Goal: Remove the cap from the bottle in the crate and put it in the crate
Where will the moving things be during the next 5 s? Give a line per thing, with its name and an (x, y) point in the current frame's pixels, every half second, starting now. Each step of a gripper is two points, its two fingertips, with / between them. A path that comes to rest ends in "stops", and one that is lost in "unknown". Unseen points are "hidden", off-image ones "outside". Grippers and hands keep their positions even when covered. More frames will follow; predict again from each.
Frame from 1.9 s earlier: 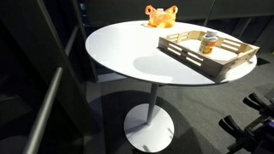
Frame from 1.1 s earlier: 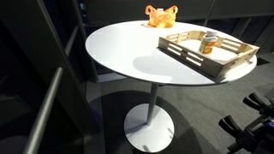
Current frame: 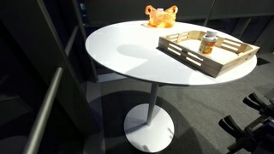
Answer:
gripper: outside outside outside (252, 9)/(238, 12) (249, 9)/(234, 12) (244, 16)/(228, 21) (233, 20)/(217, 25) (226, 25)/(211, 30) (222, 29)/(208, 33) (219, 32)/(209, 35) (217, 32)/(210, 34)

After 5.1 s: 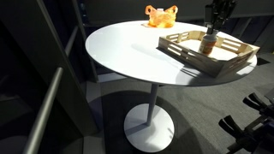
white bottle with orange label: (208, 43) (209, 43) (212, 43) (212, 42) (206, 40) (204, 40) (207, 43) (210, 44) (214, 45) (211, 45) (204, 41)
white bottle cap: (212, 32) (214, 32) (216, 32) (217, 30) (211, 28) (209, 29) (212, 31) (214, 32) (218, 33) (216, 33) (209, 29)
gripper: (217, 32)/(210, 34) (218, 32)/(210, 34) (223, 32)/(214, 34) (223, 30)/(214, 31) (211, 26)/(203, 27) (215, 29)/(208, 31) (217, 32)/(209, 34) (219, 33)/(210, 34) (226, 34)/(215, 35) (222, 33)/(212, 34) (212, 30)/(205, 32)

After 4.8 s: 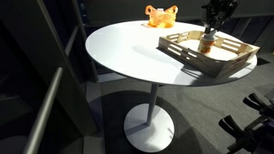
white bottle with orange label: (207, 43) (200, 37) (202, 37) (214, 41) (226, 46) (224, 46) (216, 44) stops
white bottle cap: (211, 31) (205, 25) (207, 25) (218, 28) (231, 32) (229, 32) (222, 31) stops
gripper: (216, 31)/(207, 33) (208, 25)/(203, 28) (208, 23)/(204, 25) (222, 28)/(217, 31) (237, 31)/(228, 35) (237, 32)/(226, 35) (227, 31)/(218, 33) (230, 28)/(212, 32) (231, 26)/(212, 29) (231, 25)/(213, 30) (230, 25)/(214, 31)

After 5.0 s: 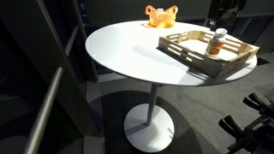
white bottle cap: (221, 32) (221, 32) (221, 32) (221, 29) (224, 27) (225, 28) (218, 31) (212, 37) hidden hidden hidden
gripper: (230, 25)/(214, 31) (228, 28)/(215, 34) (224, 31)/(217, 35) (225, 28)/(217, 31) (228, 25)/(220, 29) (230, 27)/(222, 30) (223, 35)/(214, 38) (214, 38)/(206, 41) (217, 35)/(201, 40) (221, 26)/(204, 31) (234, 7)/(218, 11)

